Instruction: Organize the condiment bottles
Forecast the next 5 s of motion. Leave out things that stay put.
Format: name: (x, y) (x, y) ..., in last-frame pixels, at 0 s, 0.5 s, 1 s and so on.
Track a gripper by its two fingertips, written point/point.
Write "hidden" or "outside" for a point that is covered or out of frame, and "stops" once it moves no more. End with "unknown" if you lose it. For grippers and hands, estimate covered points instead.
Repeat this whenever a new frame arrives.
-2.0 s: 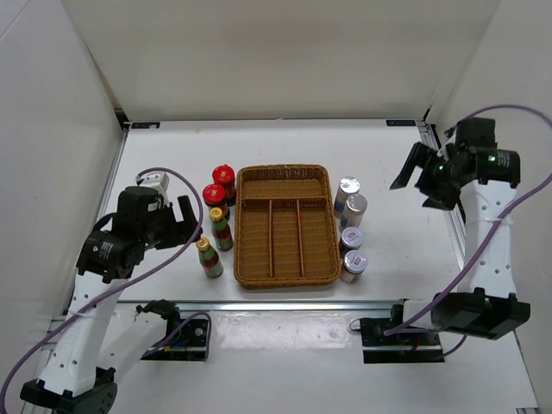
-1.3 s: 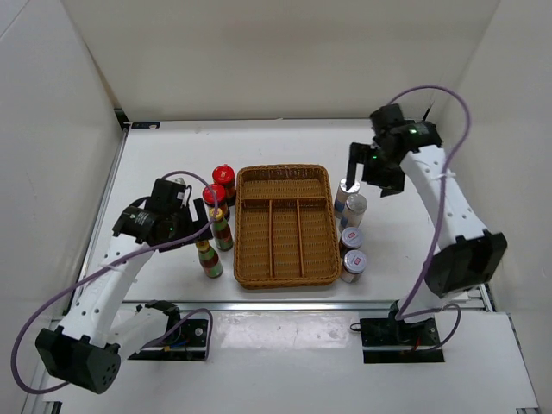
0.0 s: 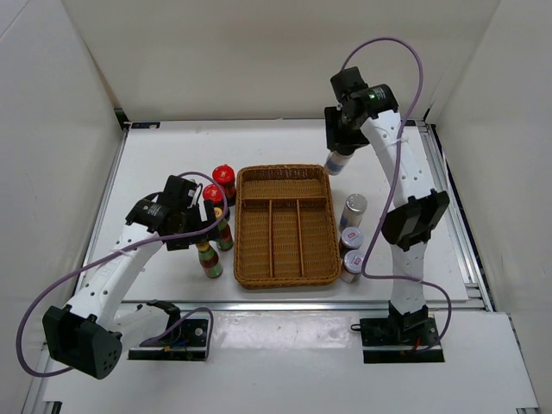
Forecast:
tall silver-lidded shaker: (339, 158) (316, 176) (315, 178) (311, 178) stops
tall silver-lidded shaker: (353, 213) (353, 213) (353, 213) (353, 213) (353, 213) (353, 213) (354, 212) (355, 191) (328, 147) (272, 163) (274, 174)
robot's left gripper: (189, 246)/(218, 239) (189, 246)/(218, 239) (190, 246)/(219, 239) (190, 246)/(219, 240) (190, 246)/(220, 240) (191, 246)/(220, 240) (192, 247)/(221, 241) (192, 247)/(221, 241) (193, 247)/(223, 242) (196, 248)/(226, 244) (199, 249)/(228, 246)
robot's right gripper: (332, 149)/(353, 147) (309, 167)/(328, 162) (306, 164)/(325, 160) (303, 164)/(321, 160) (296, 172)/(324, 166) (321, 137)/(352, 137) (342, 201)/(373, 201) (350, 203)/(370, 204) (329, 134)/(351, 132) (264, 167)/(282, 157) (268, 181)/(285, 172)

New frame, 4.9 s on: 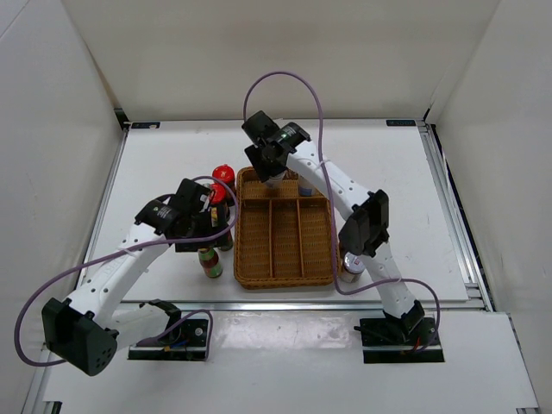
short white-lidded jar: hidden hidden hidden (351, 241) (352, 237) (354, 231) (356, 229) (361, 224) (338, 210) (322, 212) (318, 217)
robot's left gripper: (198, 249)/(228, 246) (199, 250)/(228, 247) (188, 233)/(219, 231) (159, 227)/(192, 223) (151, 230)/(184, 224) stops
robot's right gripper: (267, 177)/(284, 168) (258, 163)/(285, 152) (297, 121)/(335, 118) (347, 236)/(381, 234) (344, 246)/(370, 246) (350, 216)/(358, 216) (344, 225)/(374, 225) (353, 221)/(374, 221) (333, 199)/(355, 198) (313, 202)/(334, 200) (306, 213)/(335, 210)

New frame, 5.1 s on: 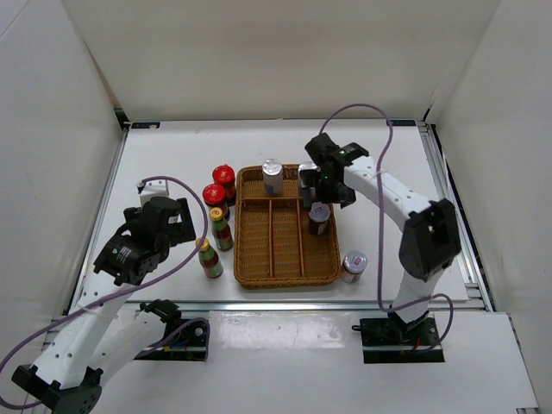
short white-lidded jar: (353, 267) (353, 267) (353, 266) (355, 254) (335, 237) (323, 245) (319, 248) stops
yellow-capped sauce bottle: (221, 229) (221, 229) (221, 229) (221, 229) (221, 229) (221, 229) (221, 229) (221, 229) (221, 229) (221, 229) (232, 214)
robot's left gripper: (152, 230)/(185, 224) (153, 230)/(186, 225) (153, 230)/(187, 225) (153, 230)/(187, 225) (153, 230)/(187, 225) (154, 230)/(187, 225) (162, 225)/(196, 224) (190, 216)/(221, 220) (206, 218)/(227, 222) (211, 215)/(227, 218) (212, 197)/(225, 199)
robot's right gripper: (311, 209)/(340, 206) (340, 249)/(372, 248) (344, 259)/(365, 260) (346, 247)/(367, 249) (327, 228)/(348, 227) (313, 242)/(334, 239) (310, 232)/(341, 228) (310, 231)/(340, 226) (312, 230)/(343, 226) stops

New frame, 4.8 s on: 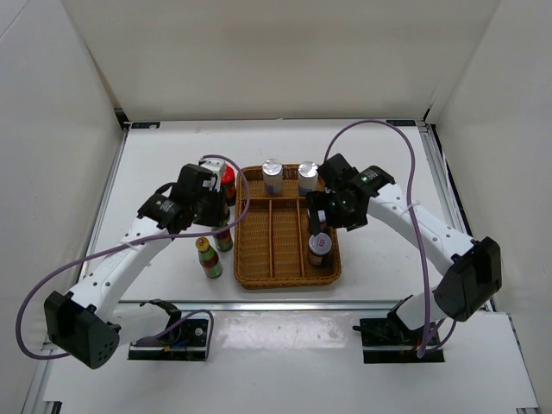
yellow-capped sauce bottle: (221, 229) (243, 198) (270, 197) (286, 208) stops
yellow-capped sauce bottle: (209, 258) (209, 258) (209, 258) (209, 258) (209, 258) (209, 258) (212, 258) (220, 238) (252, 223) (279, 231) (283, 241)
robot's left gripper: (211, 214)/(224, 217) (222, 169)/(235, 171) (265, 182)/(277, 186) (282, 192)/(293, 196) (264, 171)/(293, 181) (191, 211)/(223, 212) (197, 246)/(224, 244) (206, 234)/(219, 234) (232, 195)/(246, 196) (269, 215)/(281, 218) (268, 220)/(297, 227)
robot's right gripper: (316, 232)/(346, 228) (316, 232)/(347, 228) (321, 233)/(352, 230) (328, 238)/(359, 235) (330, 241)/(361, 238) (328, 243)/(359, 240) (325, 246)/(355, 242) (327, 246)/(358, 242) (329, 248)/(360, 245) (331, 251)/(362, 248) (334, 253)/(365, 251)

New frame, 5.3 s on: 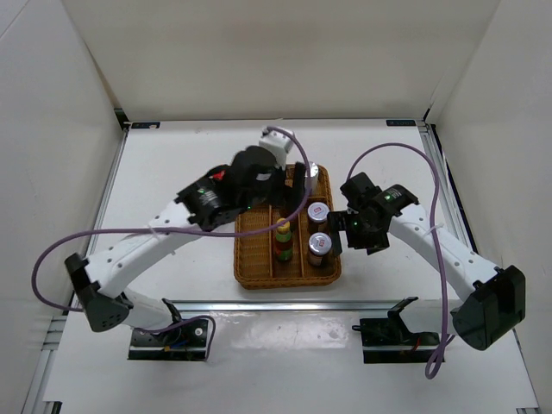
red-lidded sauce jar: (225, 185) (225, 185) (225, 185) (225, 185) (225, 185) (225, 185) (228, 178) (242, 183) (253, 211) stops
robot's left gripper: (273, 179)/(303, 190) (216, 142)/(247, 143) (216, 171)/(244, 170) (218, 167)/(245, 164) (210, 171)/(237, 169) (212, 181)/(235, 179) (211, 174)/(233, 173) (233, 181)/(256, 182) (239, 207)/(261, 209) (236, 183)/(265, 186) (192, 185)/(222, 183)

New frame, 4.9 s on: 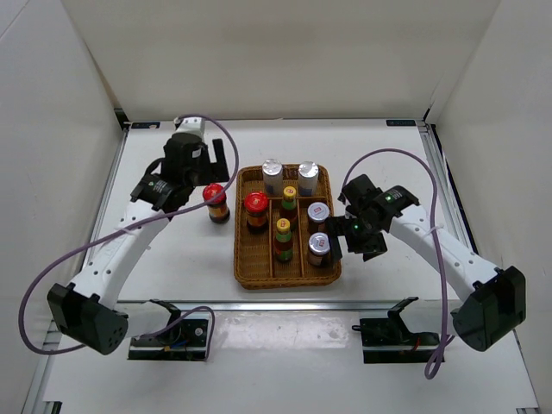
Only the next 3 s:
red-lidded sauce jar: (216, 204) (216, 203) (212, 195) (223, 208) (246, 236) (254, 237) (254, 242)
robot's left gripper: (194, 170)/(225, 168) (198, 197)/(226, 196) (203, 200)/(226, 200) (199, 193)/(224, 193) (232, 230)/(254, 234) (242, 231)/(269, 236) (224, 181)/(256, 185)
robot's right gripper: (332, 262)/(362, 258) (332, 262)/(362, 259) (332, 262)/(362, 259) (332, 262)/(362, 258) (331, 262)/(361, 259) (330, 263)/(359, 260) (337, 251)/(367, 251)

